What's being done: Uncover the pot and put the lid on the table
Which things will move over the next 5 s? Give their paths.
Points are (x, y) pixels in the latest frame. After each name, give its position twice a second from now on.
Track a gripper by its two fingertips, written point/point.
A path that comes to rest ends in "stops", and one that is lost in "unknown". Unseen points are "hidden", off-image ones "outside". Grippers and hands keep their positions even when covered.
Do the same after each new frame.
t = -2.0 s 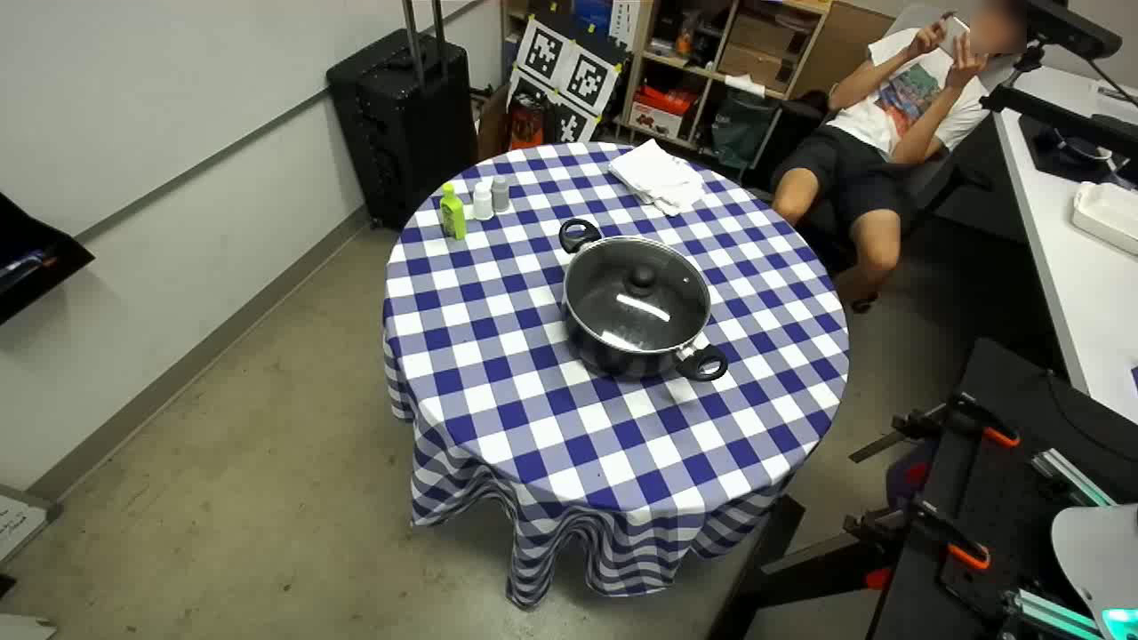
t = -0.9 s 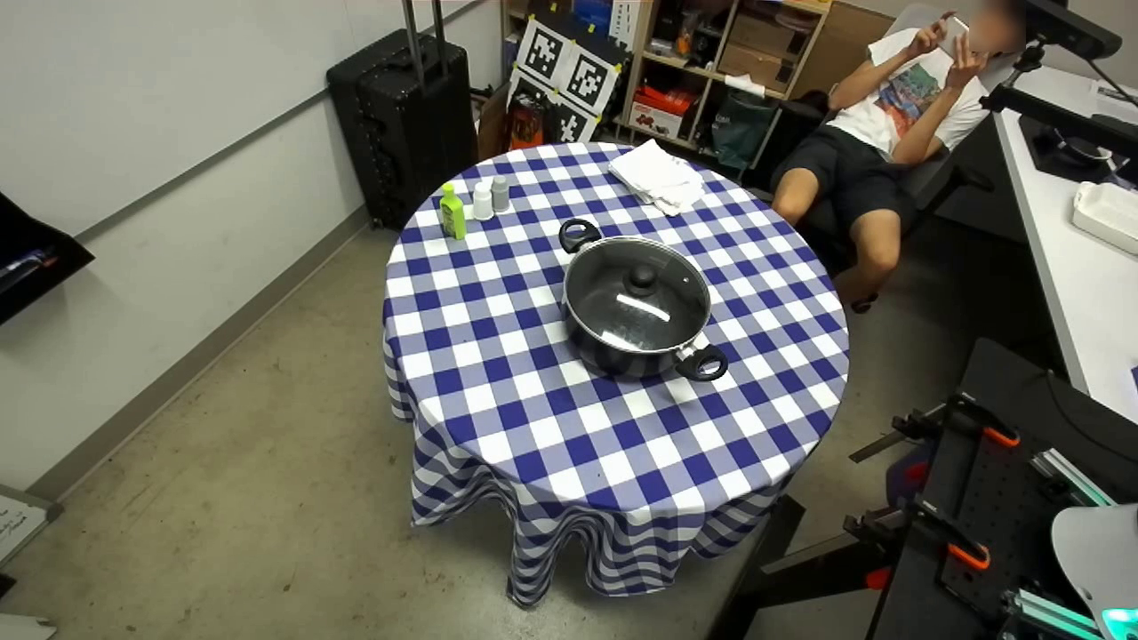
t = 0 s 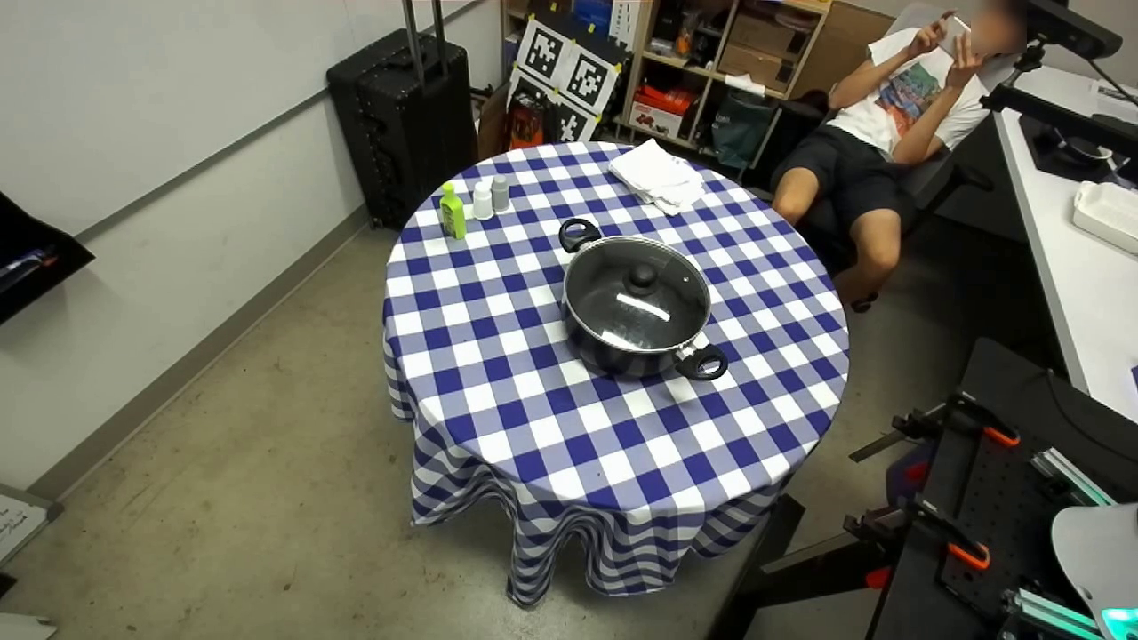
gripper: outside (936, 77)/(934, 113) (823, 63)/(812, 97) (801, 64)/(777, 106) (796, 50)/(766, 102) (787, 54)/(758, 106) (734, 126)/(708, 168) (688, 188)/(667, 225) (661, 238)/(643, 274) (660, 252)/(643, 287) (655, 245)/(637, 279)

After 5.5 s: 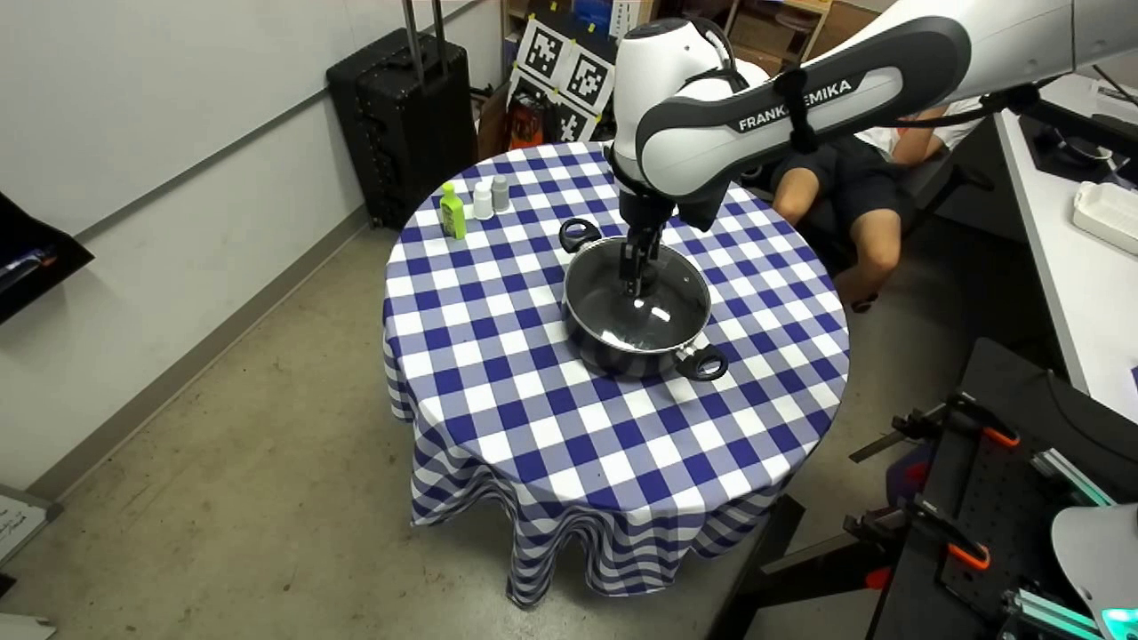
glass pot lid with black knob: (637, 293) (637, 293) (638, 293) (643, 283) (656, 228) (747, 225) (809, 247) (817, 255) (784, 263) (758, 281) (749, 284)
gripper: (651, 258)/(633, 292) (654, 261)/(637, 292) (652, 268)/(643, 286) (656, 257)/(646, 275) (677, 198)/(665, 215) (781, 197)/(766, 207) (850, 237)/(834, 243) (842, 240)/(826, 246) (804, 247)/(788, 253) (776, 268)/(760, 274) (764, 268)/(748, 273)

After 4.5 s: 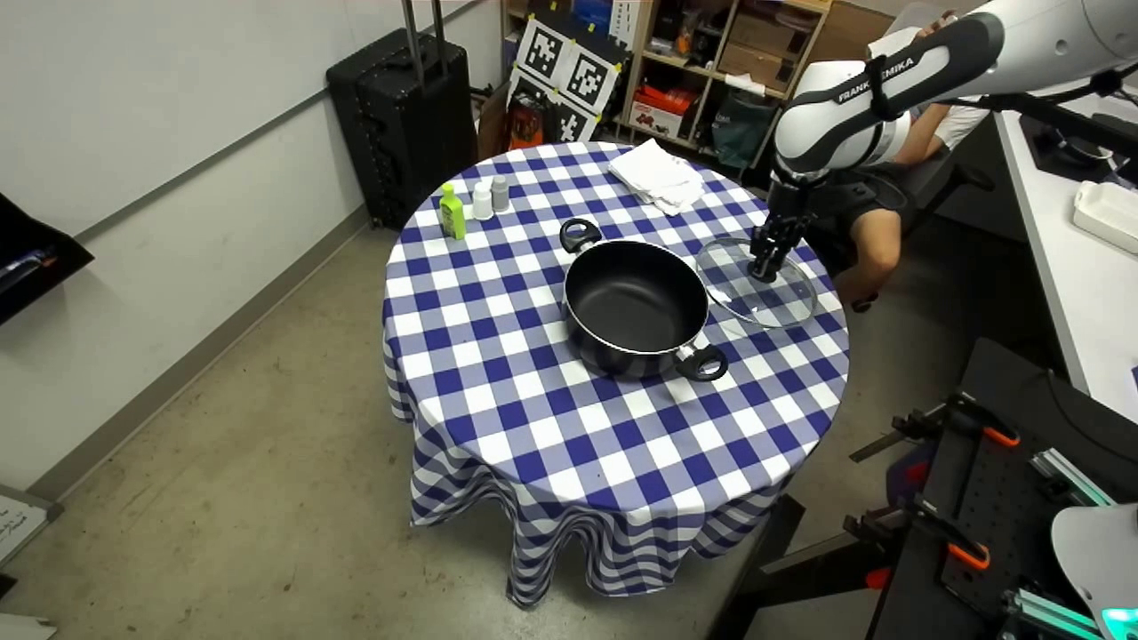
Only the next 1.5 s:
gripper: (774, 269)/(758, 275) (764, 267)/(747, 272) (766, 265)/(741, 275) (762, 271)/(733, 285)

